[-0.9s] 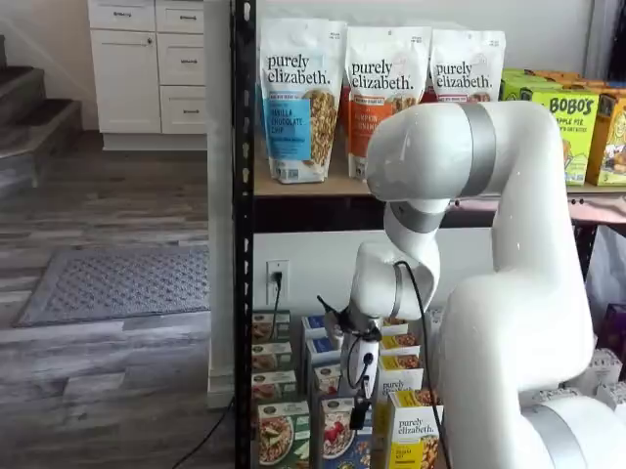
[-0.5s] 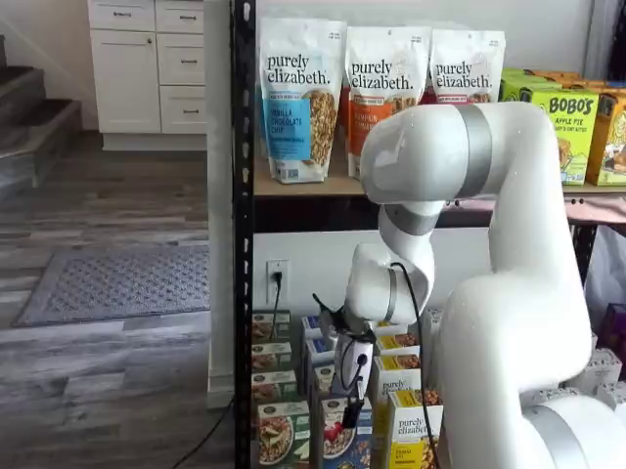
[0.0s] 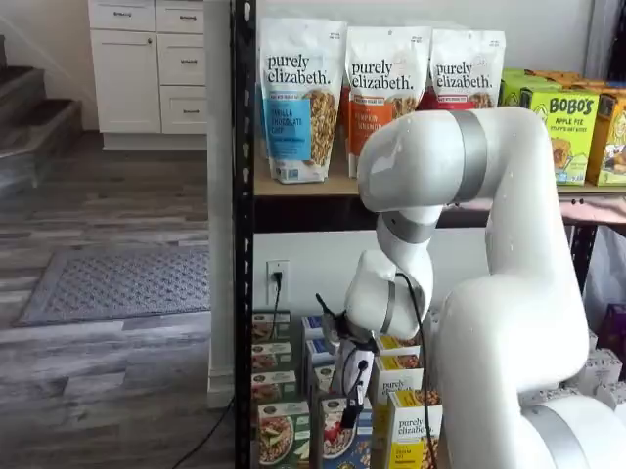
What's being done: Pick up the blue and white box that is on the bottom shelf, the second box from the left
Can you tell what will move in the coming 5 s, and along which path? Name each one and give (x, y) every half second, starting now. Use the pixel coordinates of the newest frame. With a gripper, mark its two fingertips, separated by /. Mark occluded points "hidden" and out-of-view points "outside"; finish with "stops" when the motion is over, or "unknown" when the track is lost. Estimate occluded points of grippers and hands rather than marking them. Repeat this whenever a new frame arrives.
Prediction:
robot gripper: (346, 428)/(350, 414) (348, 426)/(351, 413) (347, 427)/(350, 414) (346, 429)/(349, 415) (347, 432)/(350, 418) (348, 436)/(350, 421) (349, 439)/(350, 425) (347, 442)/(349, 428) stops

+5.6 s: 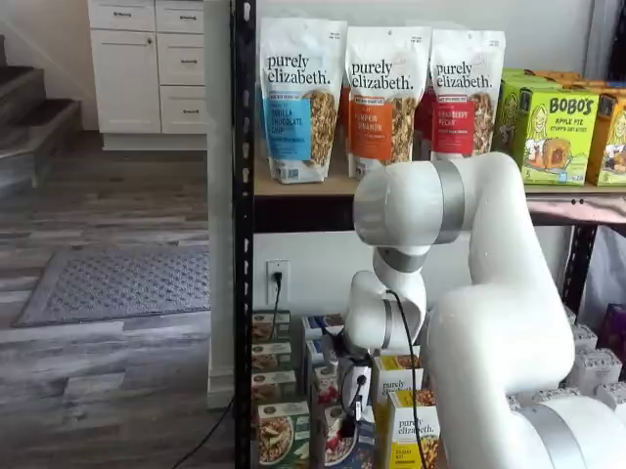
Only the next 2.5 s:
blue and white box: (347, 445) (349, 448) (353, 455) (358, 458) (363, 451) (370, 431)
robot gripper: (346, 438)/(349, 431) (346, 441)/(350, 434) (351, 448)/(354, 440) (357, 451)/(360, 443) (363, 443)/(365, 435) (370, 422)/(372, 415)

